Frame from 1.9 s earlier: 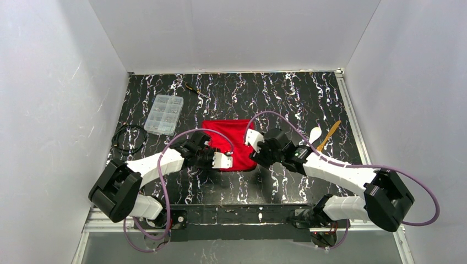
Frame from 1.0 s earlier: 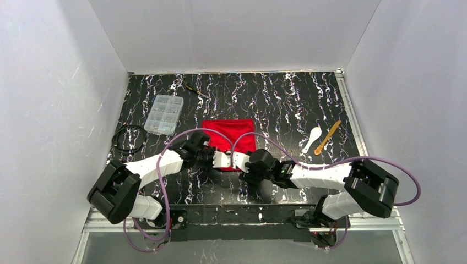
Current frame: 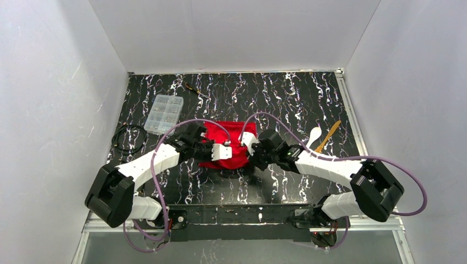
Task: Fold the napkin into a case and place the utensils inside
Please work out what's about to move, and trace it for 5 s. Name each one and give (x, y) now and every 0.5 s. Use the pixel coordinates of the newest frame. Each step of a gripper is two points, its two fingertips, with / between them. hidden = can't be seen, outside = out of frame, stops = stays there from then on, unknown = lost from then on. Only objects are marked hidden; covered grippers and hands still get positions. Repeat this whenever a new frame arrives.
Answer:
left gripper: (202, 162)/(201, 159) (204, 168)/(202, 164) (204, 172)/(203, 169) (209, 170)/(207, 167) (216, 170)/(215, 167) (215, 167)/(214, 164) (212, 164)/(210, 161) (208, 161)/(207, 157) (210, 154)/(208, 151) (212, 150)/(210, 146) (213, 150)/(211, 146)
right gripper: (252, 165)/(255, 167) (250, 160)/(252, 162) (249, 155)/(252, 156) (250, 153)/(253, 154) (253, 150)/(255, 151) (255, 148)/(258, 150) (257, 147)/(260, 149) (260, 147)/(263, 148) (259, 144)/(261, 146) (257, 143)/(259, 145) (253, 142)/(255, 144)

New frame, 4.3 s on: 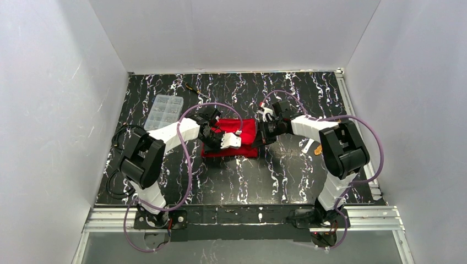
left gripper: (211, 150)/(209, 147) (213, 150)/(210, 146) (215, 150)/(211, 146) (217, 150)/(212, 146) (215, 148)/(209, 144) (207, 140)/(202, 135) (203, 146)/(198, 139) (201, 148)/(197, 142) (201, 151)/(196, 145) (200, 145)/(198, 142) (201, 145)/(199, 143)
right gripper: (258, 143)/(260, 145) (254, 142)/(256, 144) (250, 141)/(252, 144) (245, 141)/(247, 143) (247, 139)/(249, 141) (247, 138)/(249, 141) (247, 137)/(249, 139) (247, 138)/(249, 140) (247, 139)/(250, 141) (247, 139)/(249, 141) (251, 131)/(257, 134)

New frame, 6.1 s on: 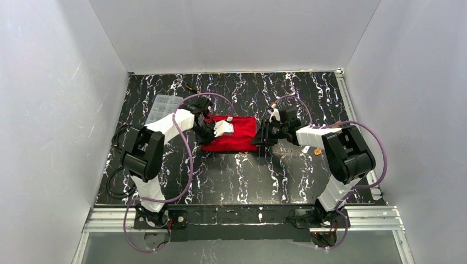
left gripper: (202, 144)/(200, 142) (202, 142)/(200, 139) (202, 134)/(200, 132) (203, 130)/(199, 127) (204, 125)/(198, 121) (205, 121)/(198, 116) (211, 123)/(205, 119) (211, 125)/(205, 120) (207, 123)/(204, 120) stops
right gripper: (252, 142)/(259, 145) (249, 141)/(257, 143) (255, 139)/(260, 141) (248, 138)/(254, 140) (241, 137)/(248, 139) (234, 136)/(242, 138) (240, 128)/(248, 130) (253, 114)/(263, 115) (251, 118)/(259, 119) stops

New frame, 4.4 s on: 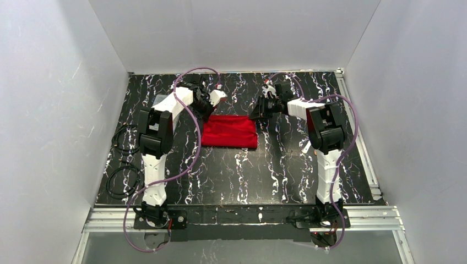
red cloth napkin: (230, 131) (231, 131) (231, 131) (231, 131) (230, 132) (228, 134) (228, 137) (230, 140) (231, 141) stops
right gripper: (249, 117)/(255, 119) (249, 115)/(257, 118) (253, 114)/(262, 117) (245, 117)/(254, 119) (249, 120)/(255, 121) (247, 122)/(251, 123) (249, 126)/(252, 128) (249, 130)/(252, 131) (249, 131)/(252, 132) (249, 133)/(252, 134) (249, 137)/(252, 138)

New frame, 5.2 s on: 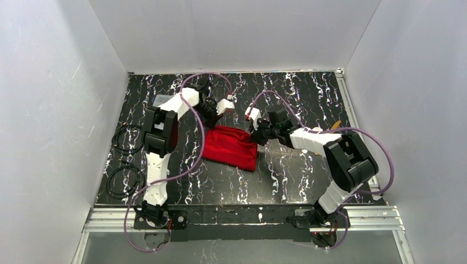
red cloth napkin: (231, 147) (227, 148) (225, 150) (226, 155) (228, 159) (230, 163) (230, 161) (229, 159) (231, 156) (237, 153) (241, 151)
left gripper: (212, 129)/(209, 128) (209, 125)/(206, 123) (204, 128)/(201, 125) (201, 141)/(197, 138) (198, 154)/(194, 151) (195, 167)/(191, 164) (193, 168)/(191, 164) (191, 169)/(192, 164) (193, 166)/(196, 160) (204, 157)/(207, 150) (213, 146)/(217, 140)
right gripper: (250, 140)/(253, 141) (249, 144)/(252, 146) (247, 147)/(250, 149) (243, 144)/(248, 150) (239, 142)/(247, 150) (236, 139)/(246, 150) (232, 135)/(241, 144) (228, 132)/(235, 138) (228, 130)/(235, 134) (239, 130)/(245, 134) (250, 132)/(257, 134)

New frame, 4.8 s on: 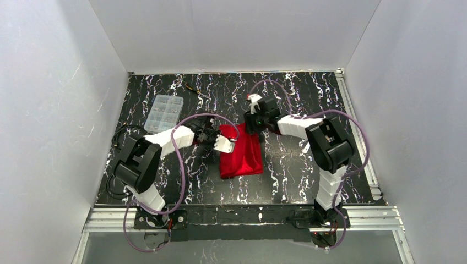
red cloth napkin: (241, 151) (242, 150) (243, 150) (243, 150) (245, 150) (249, 150) (256, 150) stops
left gripper: (212, 150)/(215, 144) (216, 137)/(221, 134) (205, 145)/(212, 144) (211, 174)/(223, 175) (225, 178)/(230, 177) (231, 179)/(233, 177) (231, 178)/(233, 175) (227, 180)/(230, 177) (222, 160)/(227, 156) (219, 159)/(225, 152) (220, 158)/(225, 151)
right gripper: (246, 131)/(252, 133) (259, 134)/(266, 137) (244, 112)/(252, 115) (226, 123)/(233, 125) (231, 128)/(237, 130) (240, 132)/(244, 133) (254, 135)/(258, 137) (261, 141)/(266, 142) (265, 137)/(271, 140) (268, 138)/(273, 140) (269, 136)/(274, 137)

